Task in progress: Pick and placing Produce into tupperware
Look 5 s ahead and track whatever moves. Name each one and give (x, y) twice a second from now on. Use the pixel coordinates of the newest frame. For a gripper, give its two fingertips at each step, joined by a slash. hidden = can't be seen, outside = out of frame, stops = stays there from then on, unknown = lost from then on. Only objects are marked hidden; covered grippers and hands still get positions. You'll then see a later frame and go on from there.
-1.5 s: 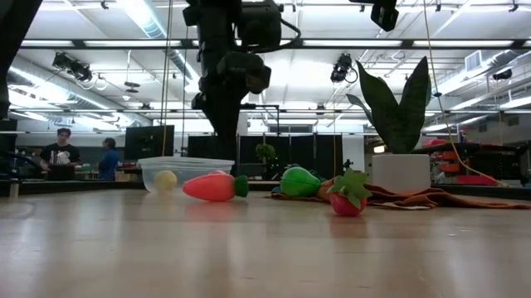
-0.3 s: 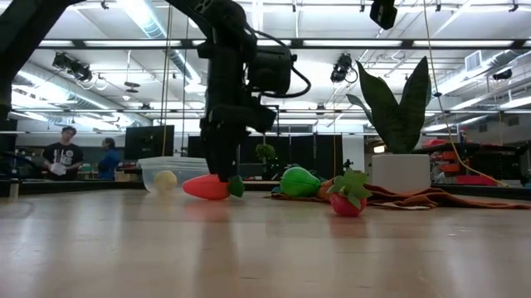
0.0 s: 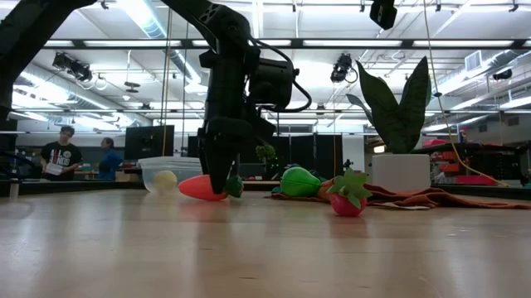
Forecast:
orange toy carrot: (210, 187) (209, 187) (209, 186) (204, 186) (188, 184) (203, 158) (219, 134) (202, 138) (185, 150) (171, 176) (168, 182)
robot's left gripper: (211, 190)/(216, 192) (215, 195)/(219, 194) (220, 193)/(221, 193) (216, 194)/(217, 194) (197, 192)/(195, 192) (202, 175)/(202, 174) (233, 122)/(234, 120) (202, 128)/(207, 128) (193, 156)/(197, 156) (193, 161)/(199, 162) (219, 130)/(227, 129)

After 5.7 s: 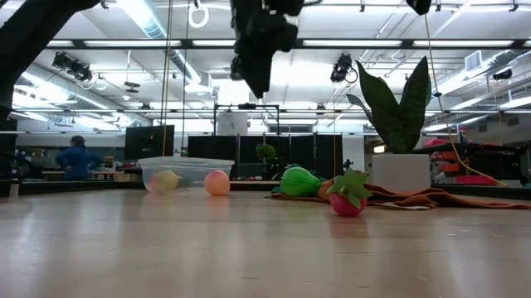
robot's left gripper: (259, 97)/(264, 91) (264, 79)/(272, 72) (274, 59)/(284, 49) (267, 74)/(274, 67) (248, 85)/(251, 82) (258, 96)/(259, 96) (255, 96)/(257, 95) (239, 97)/(239, 97) (233, 97)/(233, 97) stops
robot's right gripper: outside outside outside outside (469, 0)/(469, 0) (486, 3)/(486, 3) (524, 25)/(522, 29) outside outside outside outside

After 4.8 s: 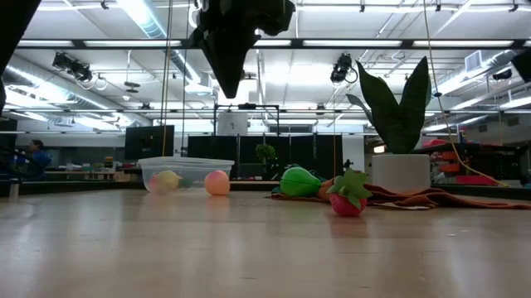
robot's left gripper: (229, 97)/(229, 97) (223, 96)/(224, 96) (214, 95)/(215, 95) (214, 95)/(215, 95) (215, 95)/(216, 95) (215, 95)/(216, 95) (215, 95)/(215, 95) (214, 95)/(214, 94) (210, 94)/(210, 94) (195, 69)/(195, 68) outside
robot's right gripper: outside outside outside outside outside outside outside outside outside outside (439, 80)/(437, 93)

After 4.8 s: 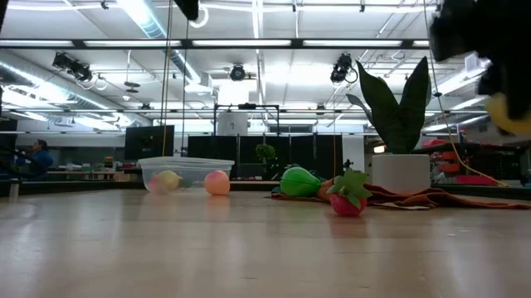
yellow toy lemon: (512, 113) (410, 86) (307, 59) (236, 60) (216, 100) (194, 112) (193, 133) (198, 144) (202, 158) (203, 180) (206, 180)
robot's left gripper: (192, 23)/(193, 22) outside outside outside outside outside outside stops
robot's right gripper: (513, 126)/(507, 135) (357, 31)/(359, 45) (273, 35)/(278, 44) (225, 60)/(230, 66) (206, 105)/(213, 108) (180, 105)/(188, 109) (180, 132)/(188, 133) (188, 142)/(195, 142) (190, 146)/(198, 146) (198, 121)/(205, 122) (250, 85)/(254, 89)

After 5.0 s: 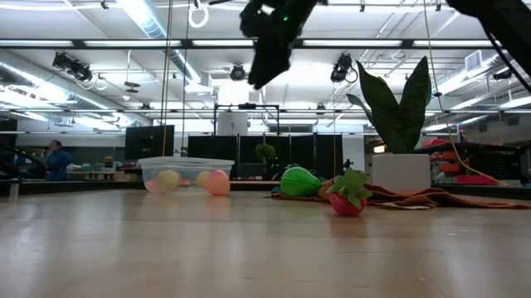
red toy strawberry: (348, 195) (348, 195) (348, 195) (348, 195) (348, 195) (348, 195) (348, 195) (347, 195) (346, 195) (318, 171) (260, 121)
robot's right gripper: (250, 85)/(254, 89) (286, 49)/(287, 59) (329, 34)/(324, 51) (397, 111)/(372, 122) (393, 178)/(355, 178) (365, 194)/(336, 193) (365, 208)/(334, 208) (358, 207)/(338, 207) (353, 207)/(343, 207) (328, 181)/(319, 182) (244, 116)/(244, 118)

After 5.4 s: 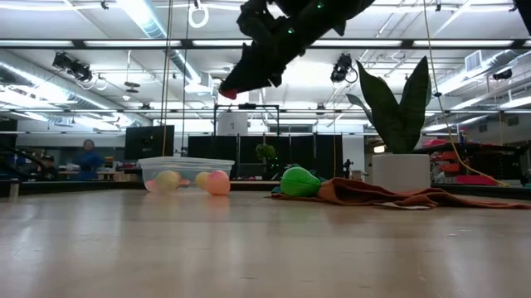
red toy strawberry: (229, 89) (225, 89) (195, 118) (205, 147) (212, 171) hidden hidden hidden hidden hidden hidden
robot's right gripper: (225, 91)/(228, 94) (219, 90)/(223, 93) (190, 119)/(194, 120) (197, 154)/(202, 154) (203, 164)/(208, 164) (204, 166)/(211, 166) (200, 143)/(207, 144) (254, 112)/(258, 114) (278, 148)/(288, 152) (296, 170)/(305, 171) (284, 159)/(295, 166)

